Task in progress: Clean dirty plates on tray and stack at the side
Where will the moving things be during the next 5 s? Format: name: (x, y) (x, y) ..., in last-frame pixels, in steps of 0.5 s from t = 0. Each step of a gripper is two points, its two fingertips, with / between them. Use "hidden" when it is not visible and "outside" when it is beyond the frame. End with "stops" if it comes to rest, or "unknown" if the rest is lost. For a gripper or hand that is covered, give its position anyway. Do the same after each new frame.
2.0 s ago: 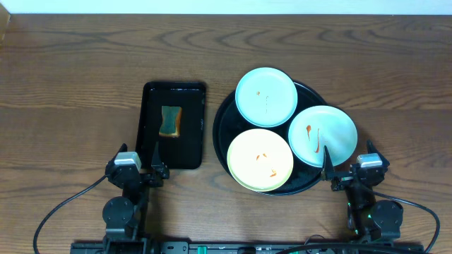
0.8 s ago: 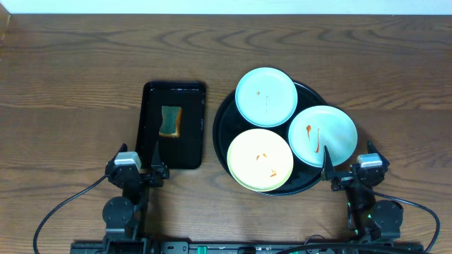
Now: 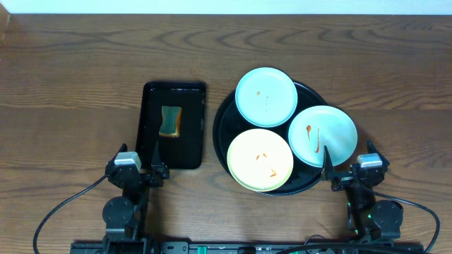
green and orange sponge: (170, 121) (170, 121) (170, 121) (170, 121) (170, 121) (170, 121) (168, 114) (167, 107) (171, 122) (174, 124) (176, 118)
robot's left gripper: (126, 146)/(157, 144) (129, 154)/(158, 149) (131, 135)/(161, 129) (141, 142)/(170, 136) (140, 107)/(165, 102) (158, 118)/(178, 117) (169, 123)/(170, 123) (164, 108)/(165, 108) (170, 126)/(171, 126) (172, 121)/(173, 121) (172, 114)/(173, 114)
robot's right gripper: (326, 147)/(365, 142) (326, 150)/(362, 148) (316, 144)/(351, 142) (299, 141)/(326, 139) (294, 149)/(319, 146) (295, 148)/(320, 146) (295, 148)/(320, 146) (295, 148)/(321, 146) (292, 154)/(316, 153) (285, 161)/(299, 162) (284, 165)/(291, 165)

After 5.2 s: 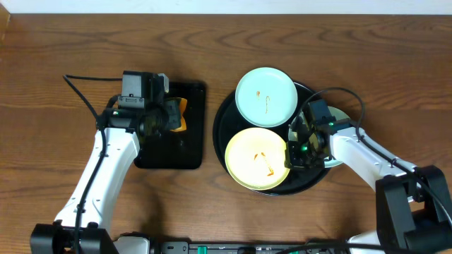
green and orange sponge: (177, 115) (177, 108) (177, 93) (170, 55) (169, 52) (169, 52) (172, 83) (177, 121) (184, 127) (237, 140) (265, 157)
robot's left gripper: (174, 114)/(176, 114) (175, 115)/(176, 115) (175, 92)/(176, 92) (168, 57)/(170, 57) (167, 54)/(168, 54) (167, 54)/(168, 54) (172, 89)/(174, 89) (177, 129)/(178, 128) (181, 128)/(182, 128) (238, 136)/(239, 136) (266, 161)/(267, 161)

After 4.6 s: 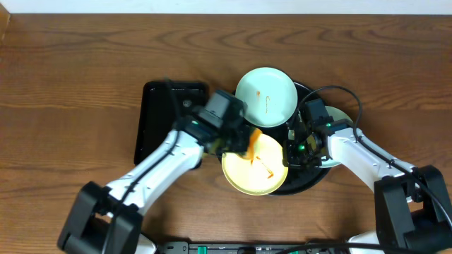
green and orange sponge: (249, 143) (269, 161) (264, 159) (252, 153) (224, 138) (188, 120) (179, 123) stops
yellow plate: (255, 164) (256, 164) (255, 163) (254, 163) (260, 153) (285, 130) (280, 121) (292, 118) (343, 121) (394, 124) (392, 127)
robot's left gripper: (248, 143)/(249, 143) (270, 163)/(271, 163) (268, 169)/(269, 168) (242, 149)/(243, 149) (219, 134)/(220, 134) (182, 119)/(183, 119) (175, 122)/(177, 122) stops
robot's right gripper: (284, 162)/(284, 162) (284, 162)/(284, 162) (284, 162)/(284, 162) (283, 163)/(283, 163) (285, 153)/(285, 153) (317, 123)/(317, 123) (310, 111)/(310, 111) (321, 109)/(321, 109) (386, 112)/(386, 112) (437, 145)/(437, 145) (404, 132)/(413, 141)

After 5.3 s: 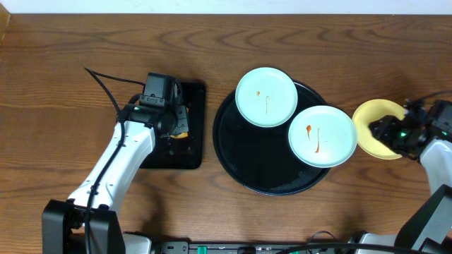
green and orange sponge: (179, 123) (179, 123) (180, 123) (183, 123) (217, 133) (259, 151) (267, 159) (254, 150) (270, 152) (277, 161) (245, 145)
light blue plate: (323, 136) (322, 136) (314, 139) (305, 146) (281, 157) (272, 163) stops
robot's left gripper: (175, 122)/(177, 122) (175, 122)/(177, 122) (175, 122)/(177, 122) (179, 123)/(181, 123) (217, 131)/(219, 131) (260, 150)/(261, 150) (267, 168)/(268, 168) (243, 145)/(244, 145) (256, 138)/(258, 138) (279, 164)/(280, 164) (247, 141)/(248, 141)
robot's right gripper: (370, 125)/(379, 132) (345, 132)/(354, 135) (343, 146)/(343, 146) (334, 149)/(334, 149) (306, 162)/(306, 162) (301, 164)/(301, 164) stops

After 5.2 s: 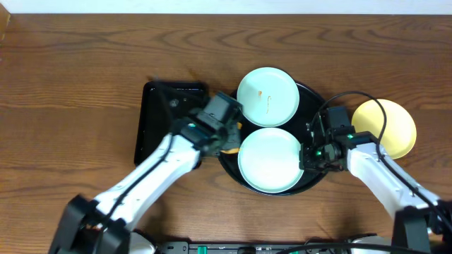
green and orange sponge: (230, 138) (195, 128) (174, 123) (174, 123) (174, 123) (174, 123) (174, 123) (173, 124) (173, 124) (180, 123) (207, 118)
light blue plate: (271, 160) (296, 133) (311, 114) (314, 109) (339, 112) (366, 119) (384, 128) stops
light blue plate: (268, 97) (268, 97) (268, 97) (268, 97) (268, 97) (268, 97) (268, 97) (268, 97) (268, 97) (267, 104) (263, 128)
robot's left gripper: (224, 136)/(226, 136) (182, 122)/(183, 122) (170, 121)/(171, 121) (170, 121)/(171, 121) (170, 122)/(171, 121) (170, 122)/(171, 122) (170, 123)/(171, 122) (170, 123)/(171, 123) (170, 124)/(171, 124) (170, 124)/(171, 124) (192, 115)/(193, 114)
robot's right gripper: (303, 160)/(303, 160) (338, 124)/(338, 124) (335, 103)/(335, 103) (336, 98)/(336, 98) (364, 109)/(364, 109) (411, 130)/(411, 130) (392, 108)/(403, 117) (302, 100)/(317, 99) (293, 90)/(303, 91) (294, 105)/(294, 105) (293, 124)/(293, 124)

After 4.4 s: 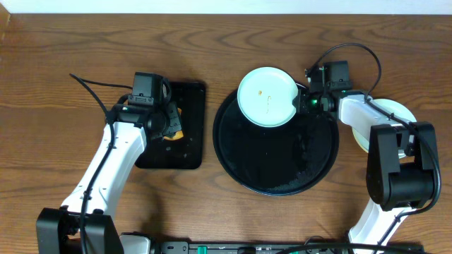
green and orange sponge: (173, 124) (200, 119) (235, 122) (266, 141) (254, 142) (220, 129) (189, 118) (180, 122) (173, 129) stops
light blue plate: (268, 97) (264, 122) (261, 140) (261, 143) (260, 142) (260, 141) (264, 137) (279, 122) stops
robot's left gripper: (170, 124)/(171, 124) (178, 120)/(179, 120) (237, 125)/(238, 125) (274, 144)/(275, 143) (244, 136)/(245, 136) (224, 127)/(226, 127) (183, 117)/(184, 117) (178, 122)/(179, 122) (168, 130)/(176, 128) (178, 130)/(184, 129) (170, 131)/(171, 130)
robot's right gripper: (294, 102)/(296, 103) (297, 118)/(297, 118) (290, 138)/(290, 138) (290, 138)/(290, 138) (290, 141)/(290, 141) (290, 141)/(290, 141) (295, 122)/(295, 122) (323, 98)/(323, 98) (313, 104)/(315, 104) (310, 109)/(312, 109) (310, 109)/(312, 109)

